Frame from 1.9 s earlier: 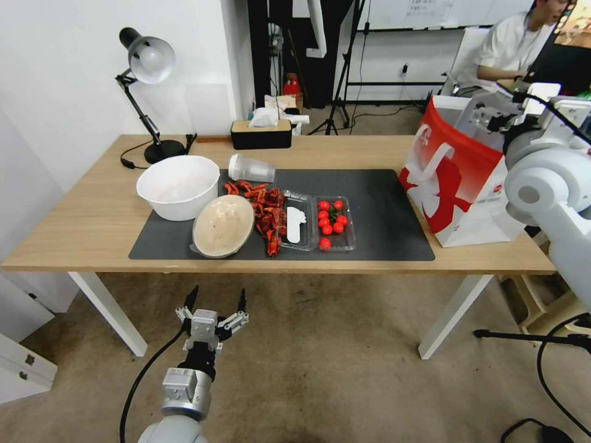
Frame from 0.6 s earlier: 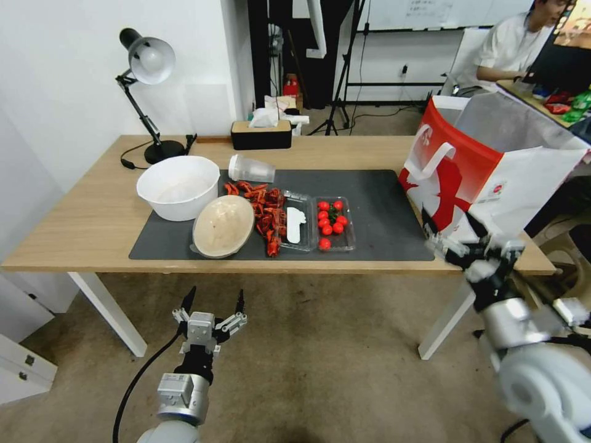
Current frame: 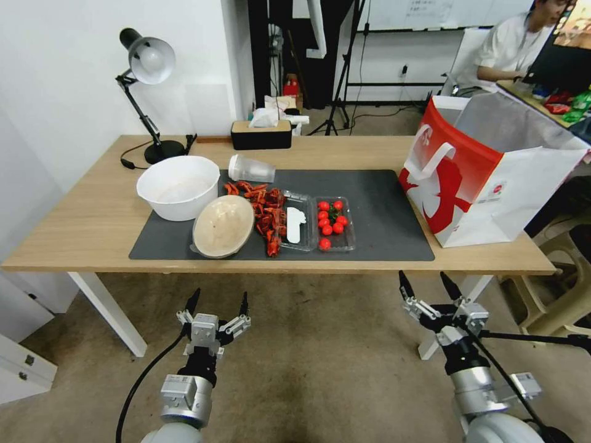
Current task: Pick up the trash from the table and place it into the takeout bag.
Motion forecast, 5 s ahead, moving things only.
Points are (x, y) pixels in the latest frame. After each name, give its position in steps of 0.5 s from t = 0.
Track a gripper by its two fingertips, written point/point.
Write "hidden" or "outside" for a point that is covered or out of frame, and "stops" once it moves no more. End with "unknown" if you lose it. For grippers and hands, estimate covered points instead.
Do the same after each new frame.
beige paper bowl: (223, 226) (223, 226) (223, 226) (223, 226) (223, 226) (224, 225) (229, 222) (233, 218) (252, 191) (293, 127) (378, 96)
robot's left gripper: (201, 290)/(246, 293) (199, 290)/(244, 293) (186, 276)/(230, 274) (190, 265)/(222, 246) (204, 262)/(228, 238) (204, 263)/(226, 237) (207, 253)/(221, 236) (215, 250)/(216, 249) (214, 209)/(214, 209) (264, 143)/(264, 143) (352, 100)/(352, 100)
robot's right gripper: (441, 274)/(401, 273) (436, 279)/(396, 278) (431, 281)/(391, 280) (428, 282)/(388, 280) (433, 283)/(392, 280) (431, 281)/(390, 279) (425, 282)/(384, 281) (426, 281)/(385, 280) (420, 280)/(379, 280) (410, 279)/(369, 282) (410, 279)/(369, 282)

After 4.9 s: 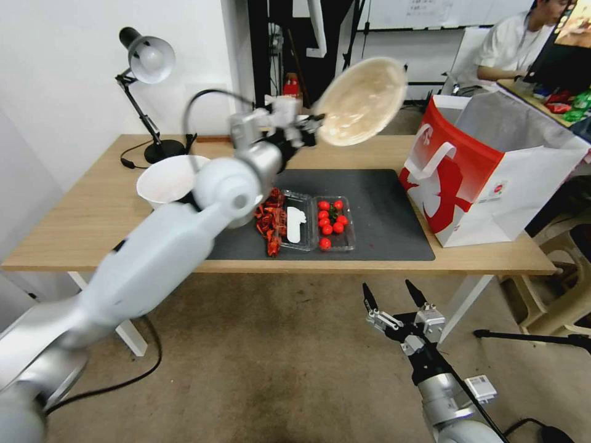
beige paper bowl: (360, 102) (452, 75) (504, 78) (505, 110) (507, 137) (511, 141) stops
robot's left gripper: (339, 107)/(339, 107) (425, 76)/(425, 76) (458, 93)/(458, 93) (451, 106)/(462, 114) (414, 100)/(448, 121) (297, 151)/(335, 170) (227, 193)/(268, 207) (194, 251)/(239, 257) (188, 275)/(233, 280) (190, 278)/(235, 283) (191, 279)/(236, 284)

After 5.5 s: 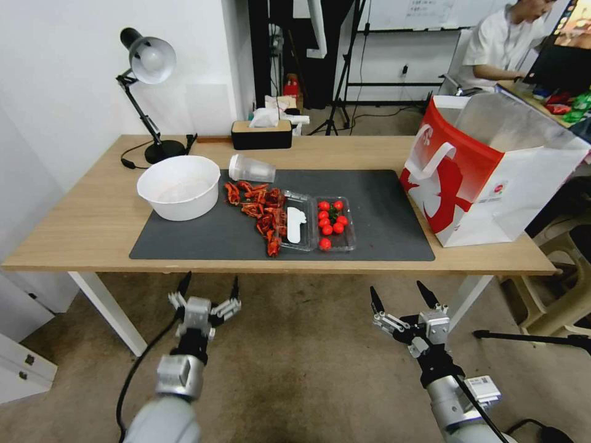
robot's left gripper: (192, 264)/(236, 270) (195, 174)/(236, 184) (226, 124)/(258, 143) (264, 125)/(276, 156) (262, 137)/(267, 167) (255, 142)/(259, 172) (256, 147)/(258, 177) (258, 151)/(258, 181) (256, 152)/(257, 178) (258, 166)/(258, 176) (262, 168)/(262, 168)
robot's right gripper: (418, 281)/(373, 286) (419, 279)/(373, 285) (426, 277)/(380, 282) (434, 278)/(388, 282) (437, 279)/(391, 283) (435, 281)/(388, 285) stops

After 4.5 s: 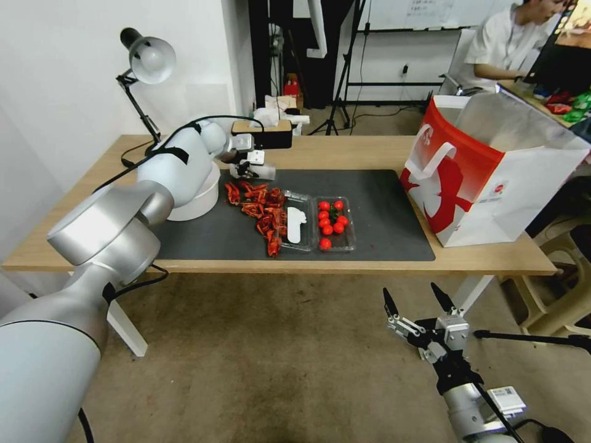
clear plastic cup: (252, 171) (256, 169) (333, 148) (427, 121) (522, 95) (526, 116) (519, 125) hidden hidden hidden hidden
robot's left gripper: (258, 166)/(258, 176) (262, 168)/(262, 168) (310, 115)/(310, 115) (457, 44)/(457, 44) (533, 86)/(533, 87) (515, 119)/(515, 120) (505, 123)/(507, 131) (493, 95)/(505, 131) (401, 86)/(430, 123) (273, 129)/(308, 148) (215, 198)/(254, 210)
robot's right gripper: (433, 283)/(387, 289) (432, 284)/(386, 289) (433, 282)/(386, 287) (433, 282)/(386, 287) (433, 285)/(387, 289) (433, 287)/(386, 292) (434, 290)/(388, 295) (435, 287)/(388, 291) (430, 286)/(383, 291) (419, 289)/(371, 295) (419, 291)/(371, 295)

